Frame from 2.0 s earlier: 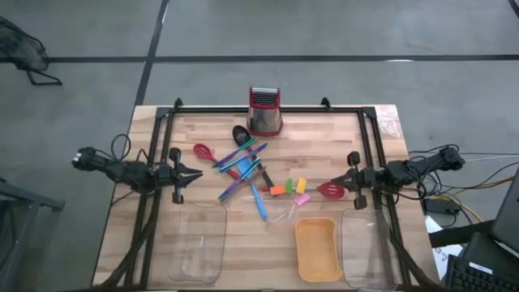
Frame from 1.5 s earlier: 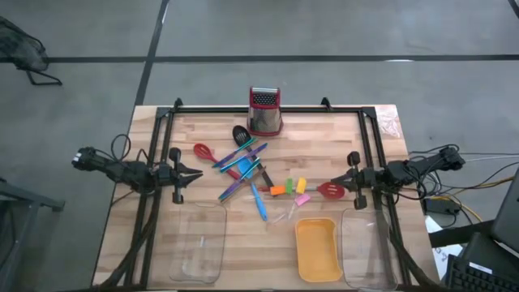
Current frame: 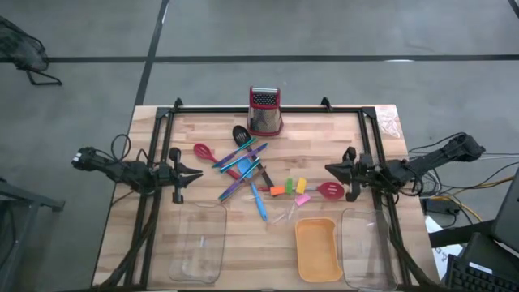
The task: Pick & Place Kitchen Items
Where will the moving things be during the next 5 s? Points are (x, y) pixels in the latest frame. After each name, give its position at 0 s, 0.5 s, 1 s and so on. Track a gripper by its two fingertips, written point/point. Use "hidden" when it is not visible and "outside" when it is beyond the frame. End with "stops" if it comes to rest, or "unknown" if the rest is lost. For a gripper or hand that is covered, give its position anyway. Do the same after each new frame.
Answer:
robot's right gripper: (324, 167)/(324, 167) (310, 168)/(310, 168) (306, 171)/(307, 169) (303, 180)/(306, 173) (299, 183)/(302, 177) (299, 187)/(300, 181) (299, 188)/(300, 185) (300, 188)/(300, 186) (300, 190)/(300, 190) (298, 187)/(298, 187) (299, 178)/(299, 178)

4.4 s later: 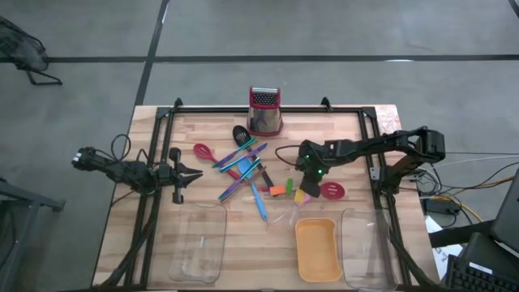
yellow silicone brush: (296, 206) (295, 198) (294, 192) (300, 194) (307, 210) (317, 234) (316, 257) (313, 258) stops
robot's right gripper: (299, 189)/(299, 188) (298, 180)/(298, 179) (302, 176)/(302, 175) (307, 174)/(307, 174) (317, 192)/(317, 192) (323, 221)/(323, 221) (319, 243)/(319, 243) (315, 245)/(315, 245) (307, 235)/(307, 230) (293, 207)/(293, 199) (288, 187)/(289, 180)

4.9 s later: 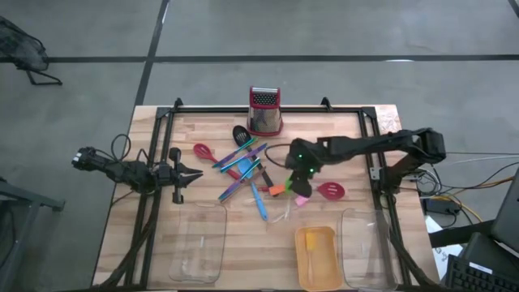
yellow silicone brush: (311, 255) (311, 255) (311, 255) (311, 255) (311, 255) (311, 255) (311, 255) (311, 254) (311, 253) (310, 250) (309, 242)
green silicone brush: (288, 197) (288, 197) (286, 199) (288, 196) (291, 192) (301, 201) (318, 223) (317, 233) (315, 243) (314, 250) (314, 244)
orange plastic tray: (318, 259) (318, 259) (318, 259) (318, 259) (318, 259) (318, 259) (318, 258) (318, 257) (317, 255) (316, 251) (315, 244)
robot's right gripper: (288, 189)/(289, 181) (289, 187)/(290, 179) (289, 192)/(290, 185) (288, 188)/(288, 187) (294, 184)/(294, 183) (313, 187)/(313, 187) (333, 214)/(332, 214) (328, 231)/(328, 231) (325, 238)/(325, 238) (319, 236)/(320, 232) (319, 237)/(320, 230)

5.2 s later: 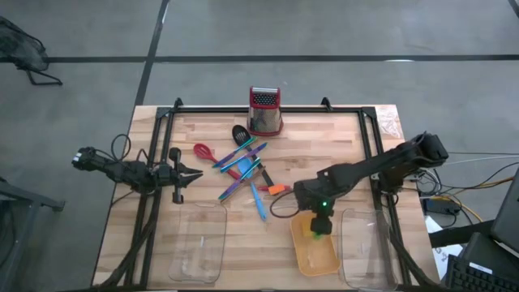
orange silicone brush: (266, 194) (266, 194) (266, 194) (266, 194) (265, 195) (264, 196) (262, 197) (264, 197) (277, 193) (294, 205) (315, 229)
robot's right gripper: (317, 236)/(318, 229) (303, 222)/(302, 215) (287, 193)/(288, 188) (284, 182)/(286, 177) (279, 186)/(281, 182) (276, 191)/(279, 185) (276, 190)/(277, 188) (274, 187)/(274, 187) (285, 186)/(285, 186) (316, 207)/(316, 207) (331, 220)/(331, 220)

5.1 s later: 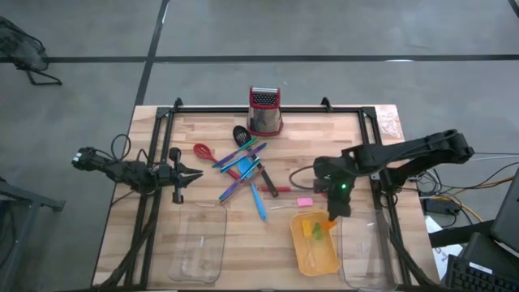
robot's right gripper: (330, 222)/(330, 222) (324, 226)/(324, 226) (315, 221)/(315, 219) (314, 215)/(315, 209) (328, 189)/(332, 184) (334, 188)/(339, 181) (326, 188)/(329, 182) (326, 187)/(326, 186) (305, 184)/(307, 179) (290, 191)/(292, 183) (290, 194)/(291, 186)

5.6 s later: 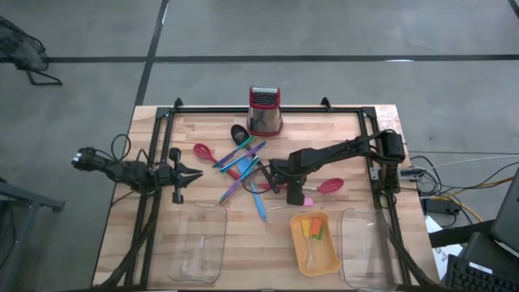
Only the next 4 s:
robot's right gripper: (291, 188)/(291, 185) (297, 187)/(297, 184) (297, 188)/(297, 184) (297, 184)/(297, 174) (287, 170)/(287, 168) (297, 167)/(297, 167) (310, 161)/(310, 161) (317, 162)/(317, 162) (316, 165)/(316, 165)

